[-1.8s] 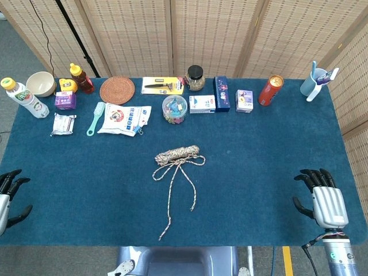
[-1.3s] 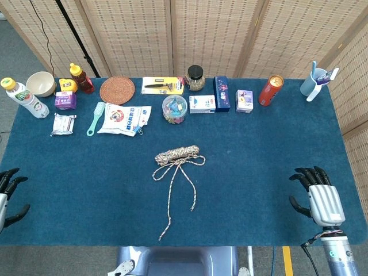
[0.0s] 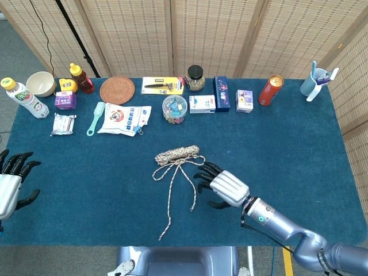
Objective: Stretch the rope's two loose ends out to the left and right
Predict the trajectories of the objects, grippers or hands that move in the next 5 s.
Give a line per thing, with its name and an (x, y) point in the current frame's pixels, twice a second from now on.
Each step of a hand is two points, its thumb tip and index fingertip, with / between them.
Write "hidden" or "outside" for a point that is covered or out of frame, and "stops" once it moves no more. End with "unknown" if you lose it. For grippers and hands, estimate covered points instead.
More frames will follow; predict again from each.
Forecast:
left robot hand: (39, 190)/(41, 163) (35, 189)/(36, 162) (32, 189)/(33, 162) (29, 189)/(29, 162) (26, 190)/(26, 162) (26, 189)/(26, 162) (27, 189)/(27, 162) (26, 189)/(26, 162) stops
right robot hand: (208, 202)/(200, 192) (194, 205)/(190, 201) (191, 205)/(187, 201) (190, 206)/(185, 202) (191, 207)/(185, 203) (192, 207)/(187, 203) stops

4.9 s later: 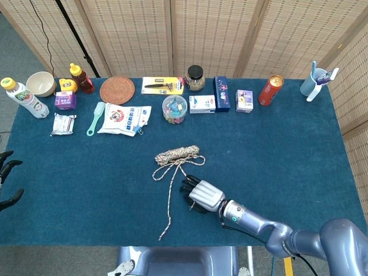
left robot hand: (23, 189)/(22, 162) (45, 192)/(49, 169) (81, 197)/(94, 180) (103, 200)/(117, 187) (117, 203)/(132, 192) (134, 201)/(147, 195) (149, 202)/(160, 198) (163, 201)/(173, 199) (170, 200)/(177, 199) (173, 200)/(178, 199) (174, 201)/(179, 199)
right robot hand: (191, 206)/(189, 203) (192, 204)/(190, 200) (194, 202)/(190, 196) (199, 199)/(196, 192) (207, 195)/(203, 186) (210, 192)/(207, 183) (211, 190)/(208, 182) (213, 188)/(211, 181) (215, 187)/(213, 180) stops

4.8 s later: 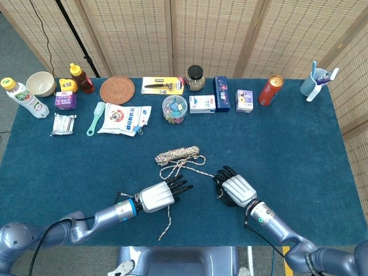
beige braided rope bundle: (180, 163) (180, 163) (180, 163) (180, 163) (179, 163) (178, 162) (176, 161) (174, 160) (173, 159) (171, 158) (169, 158)
left robot hand: (174, 201)/(179, 200) (175, 201)/(180, 199) (174, 200)/(178, 199) (174, 200)/(177, 199) (165, 196)/(169, 194) (149, 187)/(153, 183) (132, 180)/(135, 176) (109, 173)/(111, 169) (85, 167)/(86, 163) (62, 163)/(63, 158) (50, 164)/(52, 156)
right robot hand: (217, 186)/(215, 179) (218, 186)/(216, 179) (218, 186)/(216, 179) (218, 186)/(216, 179) (219, 184)/(218, 177) (221, 185)/(220, 179) (226, 184)/(224, 178) (239, 179)/(237, 175) (257, 175)/(256, 171) (272, 173)/(270, 169) (273, 174)/(271, 169)

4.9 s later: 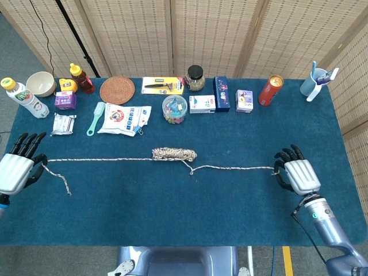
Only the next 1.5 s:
left robot hand: (45, 163)/(45, 158) (71, 168)/(78, 152) (88, 173)/(100, 147) (75, 175)/(85, 143)
right robot hand: (277, 174)/(275, 170) (257, 177)/(251, 168) (244, 179)/(236, 162) (255, 181)/(250, 144)

